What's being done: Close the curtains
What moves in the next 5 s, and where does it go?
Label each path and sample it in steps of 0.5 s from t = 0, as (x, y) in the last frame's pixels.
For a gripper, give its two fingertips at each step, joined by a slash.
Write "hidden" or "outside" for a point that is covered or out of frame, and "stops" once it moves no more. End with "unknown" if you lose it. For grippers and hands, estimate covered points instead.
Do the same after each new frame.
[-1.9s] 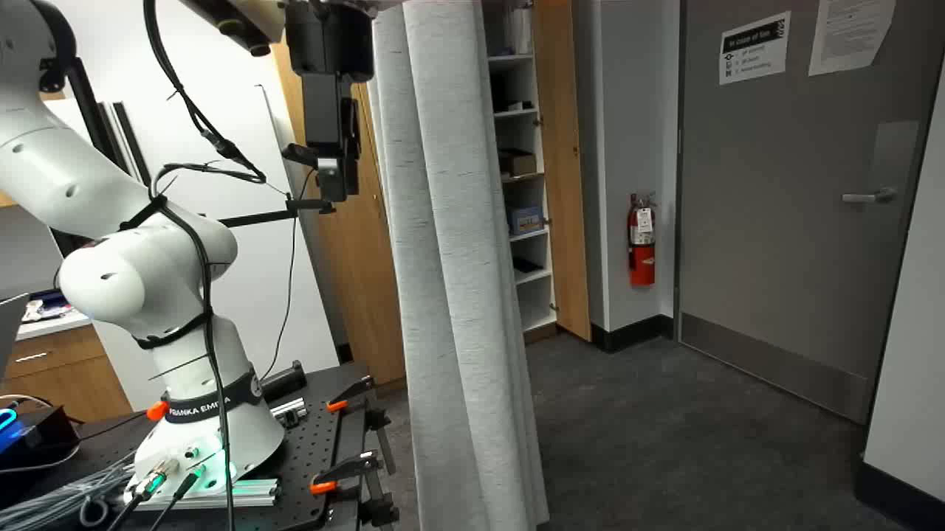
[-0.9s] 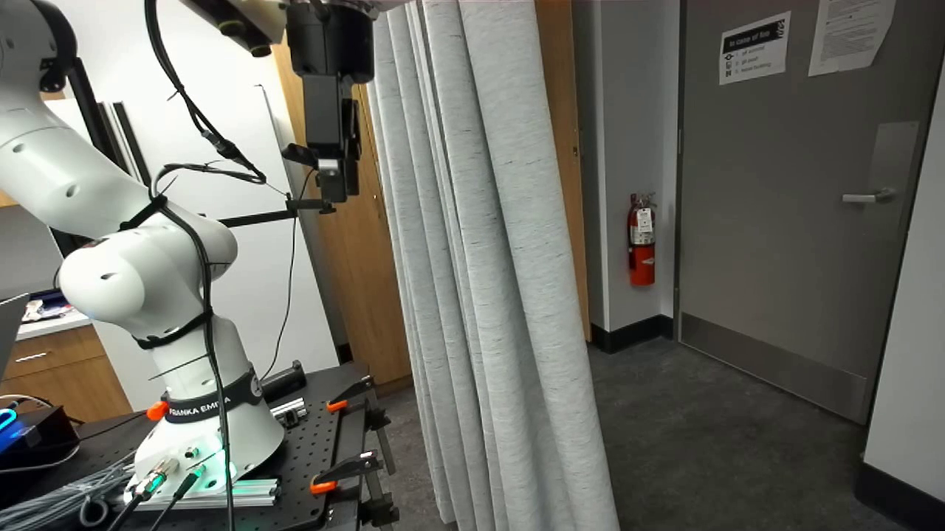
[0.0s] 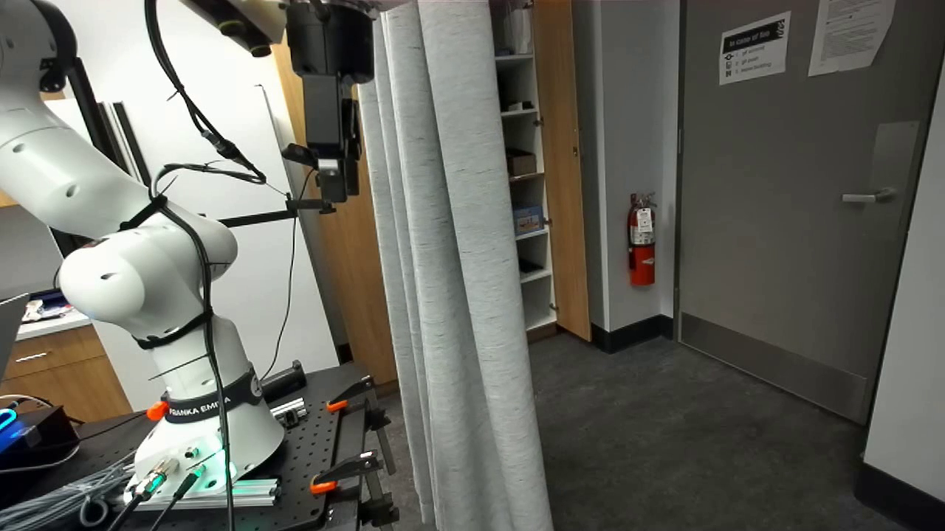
light grey curtain: (453, 265) (449, 265) (461, 265) (474, 265) (476, 265) (468, 265) stops
gripper: (334, 201)/(348, 196) (334, 201)/(348, 196) (334, 201)/(348, 196) (360, 193)/(361, 192) (404, 177)/(381, 183) (433, 179)/(403, 182) (477, 152)/(448, 158) (485, 129)/(457, 139) (482, 111)/(458, 125) (485, 81)/(463, 100) (484, 53)/(465, 77)

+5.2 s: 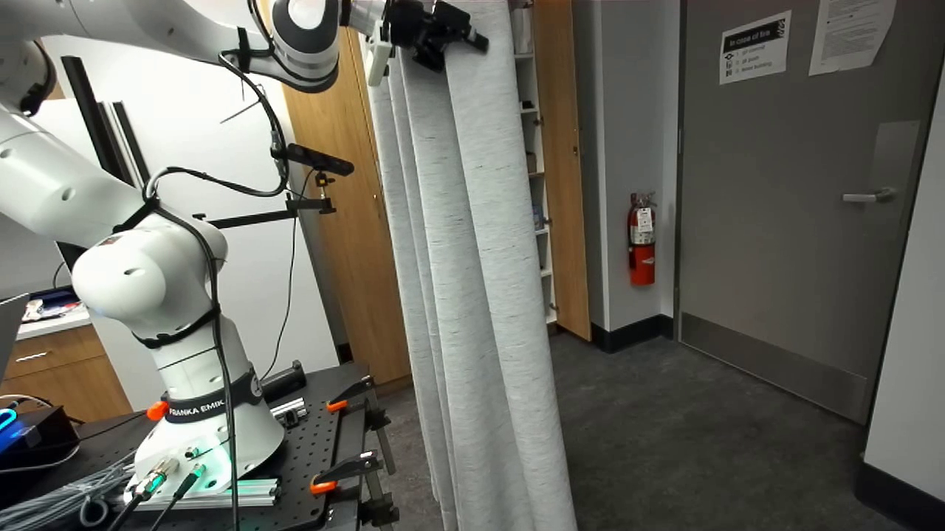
light grey curtain: (467, 265) (471, 265) (478, 265) (508, 263) (548, 261) (592, 259) (639, 259) (667, 261) stops
gripper: (485, 46)/(468, 69) (500, 45)/(494, 55) (525, 13)/(525, 14) outside outside outside outside outside outside outside outside

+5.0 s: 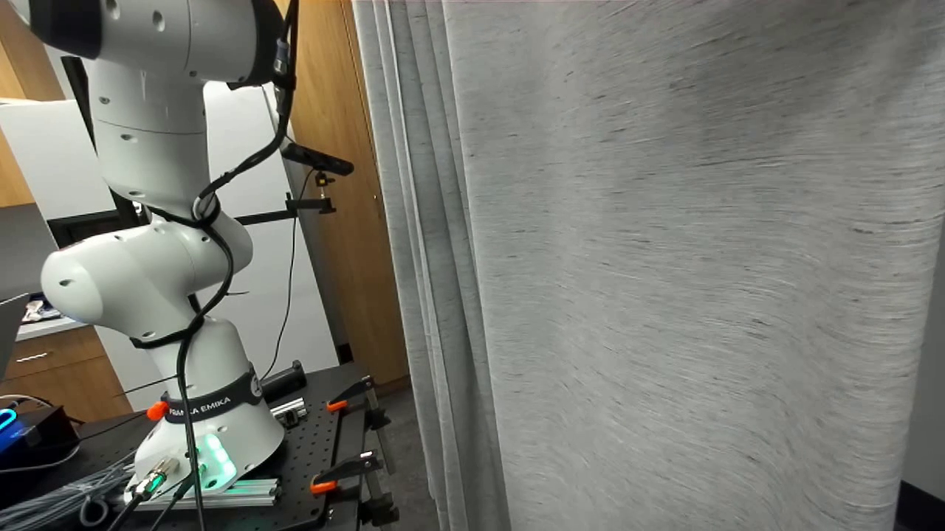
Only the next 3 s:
light grey curtain: (664, 260) (564, 261) (529, 261) (533, 261) (547, 261) (543, 261) (539, 261)
gripper: outside (829, 176)/(762, 128) (654, 107)/(606, 109) (527, 153)/(495, 147) (479, 176)/(448, 170) (468, 180)/(438, 175) (468, 180)/(438, 175)

